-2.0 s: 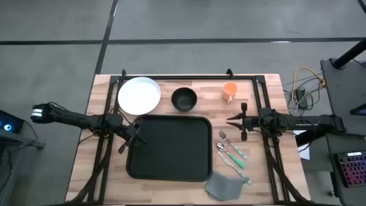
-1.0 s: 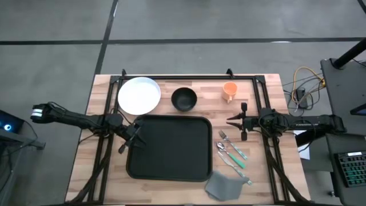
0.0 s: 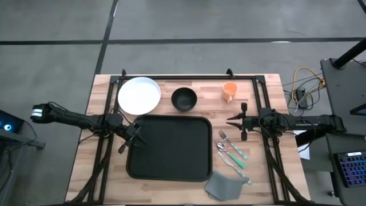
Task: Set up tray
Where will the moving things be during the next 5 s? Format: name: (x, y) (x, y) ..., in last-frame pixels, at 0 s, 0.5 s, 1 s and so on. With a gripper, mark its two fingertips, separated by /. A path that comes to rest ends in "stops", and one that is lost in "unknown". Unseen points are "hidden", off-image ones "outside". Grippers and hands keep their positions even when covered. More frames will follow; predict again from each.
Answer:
robot's right gripper: (226, 122)/(226, 120) (226, 122)/(226, 120) (226, 122)/(226, 120) (226, 122)/(226, 120) (226, 122)/(226, 120) (226, 121)/(226, 119) (229, 108)/(230, 106) (233, 100)/(237, 95) (228, 92)/(234, 86) (223, 93)/(227, 88) (226, 97)/(229, 92)

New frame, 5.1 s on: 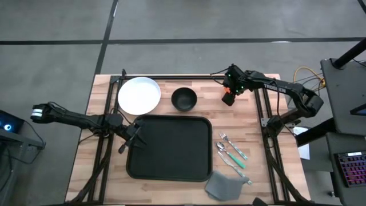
orange mug: (229, 92) (229, 92) (229, 92) (217, 98) (206, 99) (196, 100) (189, 101) hidden hidden (174, 100) (171, 100)
robot's left gripper: (147, 144)/(145, 147) (147, 144)/(145, 147) (147, 144)/(145, 147) (147, 144)/(145, 147) (147, 144)/(145, 147) (149, 138)/(148, 141) (155, 122)/(155, 126) (172, 120)/(171, 124) (175, 111)/(176, 120) (176, 107)/(177, 116) (176, 107)/(177, 114)
robot's right gripper: (226, 97)/(230, 92) (228, 97)/(229, 96) (226, 98)/(226, 98) (216, 105)/(216, 105) (203, 110)/(203, 110) (197, 110)/(197, 110) (186, 101)/(186, 101) (184, 102)/(184, 102) (181, 103)/(181, 103) (176, 103)/(176, 103) (173, 104)/(173, 104)

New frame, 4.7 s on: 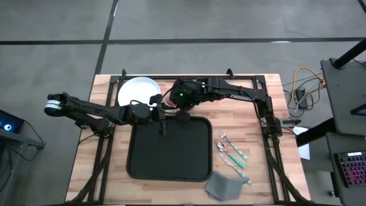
orange mug: (174, 100) (170, 101) (170, 100) (168, 99) (161, 104) (154, 107) (151, 111) (151, 116) (151, 120) (155, 121) (162, 124)
robot's left gripper: (176, 107)/(177, 116) (176, 108)/(177, 112) (177, 111)/(177, 111) (175, 111)/(175, 111) (166, 116)/(166, 116) (159, 121)/(159, 121) (156, 121)/(156, 121) (154, 127)/(154, 127) (154, 131)/(154, 131) (155, 135)/(155, 135) (165, 139)/(165, 139)
robot's right gripper: (175, 103)/(175, 103) (173, 104)/(173, 104) (172, 104)/(172, 104) (171, 105)/(172, 100) (176, 101)/(177, 95) (169, 138)/(167, 133) (183, 138)/(182, 134) (190, 140)/(188, 136) stops

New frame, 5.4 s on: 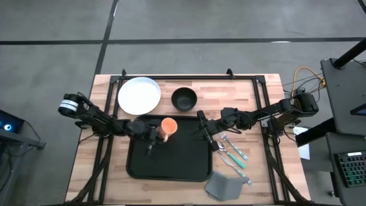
robot's left gripper: (169, 142)/(169, 142) (172, 144)/(172, 144) (171, 144)/(171, 145) (171, 144)/(171, 145) (171, 141)/(170, 145) (171, 141)/(170, 145) (169, 138)/(168, 143) (165, 136)/(164, 140) (161, 133)/(160, 137) (157, 127)/(156, 132) (155, 122)/(155, 127)
robot's right gripper: (190, 139)/(188, 137) (190, 140)/(188, 136) (190, 139)/(189, 137) (190, 140)/(188, 136) (190, 139)/(189, 137) (190, 140)/(188, 136) (190, 139)/(189, 137) (189, 137)/(188, 134) (186, 125)/(186, 123) (182, 126)/(182, 123) (181, 126)/(182, 124)

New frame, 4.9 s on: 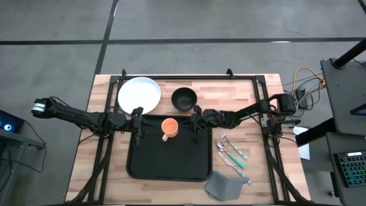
orange mug: (169, 128) (169, 128) (168, 128) (159, 126) (152, 125) (149, 124) (149, 124) (148, 124) (148, 123) (146, 123) (142, 124)
robot's left gripper: (155, 126)/(155, 131) (150, 118)/(151, 122) (146, 116)/(147, 121) (143, 117)/(143, 122) stops
robot's right gripper: (181, 126)/(181, 124) (180, 126)/(181, 124) (175, 128)/(176, 126) (166, 127)/(167, 125) (159, 122)/(160, 120) (158, 122)/(159, 120) (158, 125)/(159, 123) (156, 122)/(156, 120) (155, 119)/(156, 117) (155, 120)/(156, 118) (151, 122)/(152, 120)

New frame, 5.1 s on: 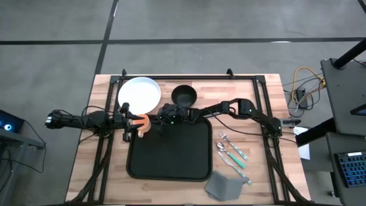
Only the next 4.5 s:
robot's left gripper: (144, 119)/(144, 124) (144, 119)/(144, 124) (144, 119)/(144, 124) (144, 119)/(145, 124) (144, 119)/(145, 124) (145, 119)/(145, 124) (145, 120)/(145, 125) (145, 120)/(145, 125) (144, 115)/(145, 120) (143, 109)/(144, 114)
robot's right gripper: (151, 121)/(152, 120) (155, 118)/(156, 116) (160, 123)/(160, 121) (181, 131)/(180, 128) (203, 133)/(202, 130) (222, 130)/(221, 127) (225, 131)/(224, 128) stops

